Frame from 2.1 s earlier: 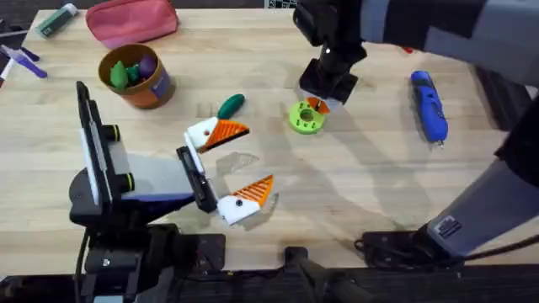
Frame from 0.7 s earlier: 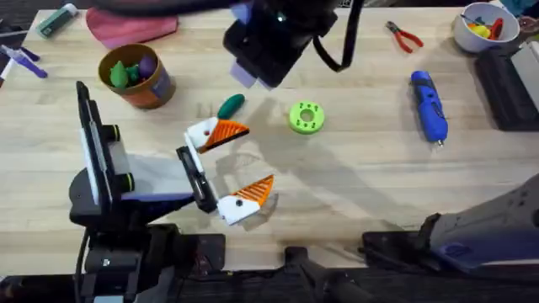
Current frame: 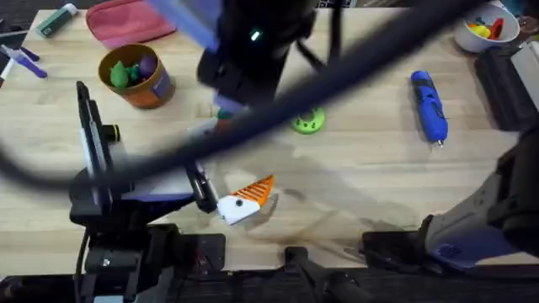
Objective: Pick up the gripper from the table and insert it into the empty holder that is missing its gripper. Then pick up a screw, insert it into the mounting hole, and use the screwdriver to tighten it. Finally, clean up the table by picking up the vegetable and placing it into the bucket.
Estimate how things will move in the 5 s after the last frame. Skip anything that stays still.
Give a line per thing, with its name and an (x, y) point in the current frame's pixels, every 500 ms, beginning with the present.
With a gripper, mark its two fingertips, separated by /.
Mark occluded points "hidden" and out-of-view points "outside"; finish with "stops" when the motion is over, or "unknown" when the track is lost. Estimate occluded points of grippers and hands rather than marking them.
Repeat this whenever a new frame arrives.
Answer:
right gripper: (229, 120)/(234, 121) (217, 130)/(222, 131) (212, 129)/(217, 129) (208, 129)/(213, 129) (208, 130)/(213, 130) (207, 132)/(212, 132) stops

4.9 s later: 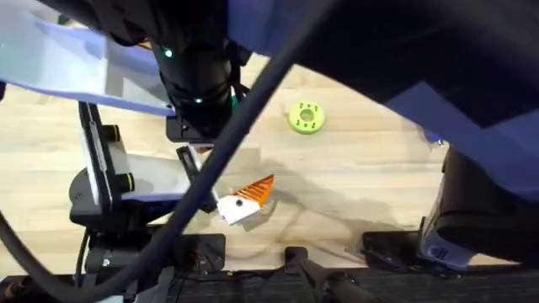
small black screw: hidden hidden hidden hidden hidden (206, 132) (206, 132) (206, 132) (206, 132) (213, 146) (217, 156)
left gripper: (249, 130)/(273, 175) (249, 130)/(273, 175) (249, 130)/(273, 175) (249, 130)/(273, 175) (249, 130)/(273, 175) (249, 130)/(273, 175) (249, 130)/(273, 175) (249, 130)/(273, 175) (249, 130)/(273, 175) (255, 141)/(266, 161) (259, 149)/(261, 152)
right gripper: (204, 133)/(209, 133) (204, 133)/(209, 133) (204, 133)/(209, 133) (207, 156)/(205, 114) (211, 136)/(229, 78) (264, 115)/(314, 66) (339, 105)/(393, 90) (400, 96)/(455, 109) (399, 97)/(453, 109) (399, 95)/(452, 107) (402, 94)/(454, 103)

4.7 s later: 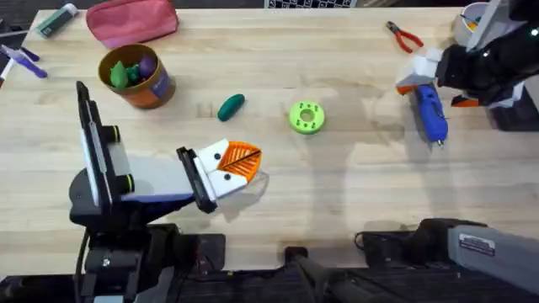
blue electric screwdriver: (430, 107) (430, 107) (430, 107) (430, 107) (430, 107) (429, 107) (425, 103) (421, 97) (414, 23) (368, 0) (302, 6)
right gripper: (398, 93)/(451, 105) (404, 95)/(455, 101) (410, 97)/(459, 97) (407, 100)/(453, 98) (402, 105)/(445, 103) (407, 104)/(440, 102) (413, 99)/(435, 98) (410, 91)/(431, 93) (403, 7)/(427, 11) outside outside

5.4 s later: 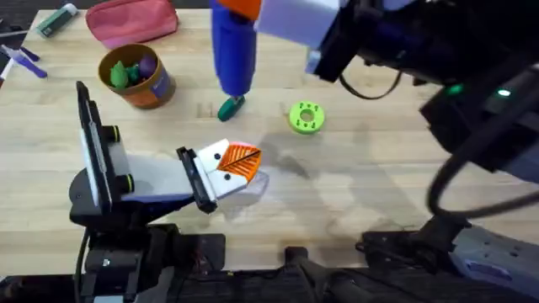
blue electric screwdriver: (235, 21) (202, 53) (179, 65) (168, 75) (165, 77) (164, 78) (163, 80) stops
right gripper: (215, 0)/(227, 0) (177, 43)/(192, 18) (159, 77)/(173, 39) (156, 95)/(167, 55) (158, 104)/(166, 61) (159, 109)/(165, 64) stops

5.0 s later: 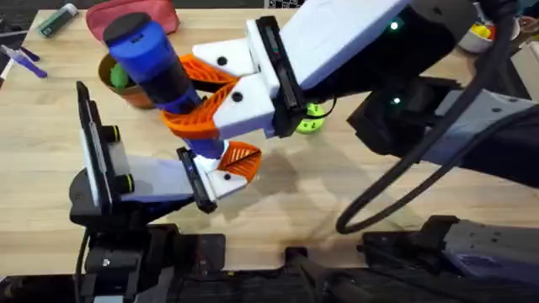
small black screw: hidden hidden hidden (217, 156) (217, 156) (217, 156) (217, 156) (217, 156) (217, 156) (217, 156) (212, 144)
blue electric screwdriver: (165, 83) (165, 86) (163, 76) (160, 62) (228, 56) (335, 57) (376, 83) (372, 94) (357, 98) (358, 94) (358, 92)
left gripper: (259, 149)/(261, 152) (259, 149)/(261, 152) (259, 149)/(261, 152) (259, 149)/(261, 152) (259, 149)/(261, 152) (259, 149)/(261, 152) (259, 149)/(261, 152) (259, 149)/(261, 152) (259, 149)/(261, 152) (259, 149)/(261, 152) (254, 139)/(267, 164)
right gripper: (161, 112)/(166, 67) (160, 113)/(165, 70) (156, 102)/(162, 59) (150, 86)/(159, 44) (193, 40)/(211, 16) (308, 63)/(324, 37) (352, 92)/(364, 72) (349, 99)/(360, 81) (335, 107)/(346, 86) (339, 110)/(350, 76) (339, 106)/(355, 71)

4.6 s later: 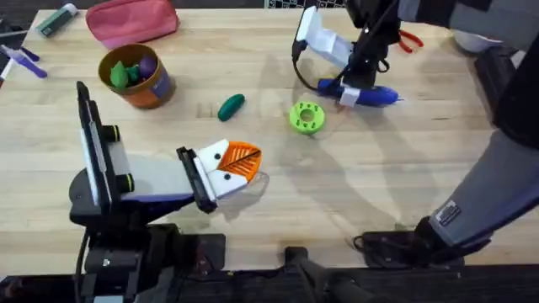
small black screw: (217, 156) (210, 141) (202, 129) (175, 113) (143, 93) hidden hidden hidden hidden hidden hidden
green toy cucumber: (231, 107) (231, 107) (231, 107) (231, 107) (231, 107) (231, 107) (231, 107) (231, 107) (231, 107) (230, 107) (217, 92)
left gripper: (259, 149)/(261, 152) (253, 136)/(268, 167) (245, 124)/(271, 168) (220, 103)/(258, 141) (191, 79)/(239, 108) (183, 67)/(229, 88) (208, 78)/(244, 104) (211, 91)/(243, 115) (212, 95)/(243, 120) (217, 99)/(240, 119) (212, 88)/(223, 98)
right gripper: (339, 110)/(351, 74) (338, 106)/(356, 70) (343, 85)/(368, 50) (364, 40)/(399, 15) (380, 44)/(425, 28) (373, 122)/(425, 98) (371, 127)/(421, 105) stops

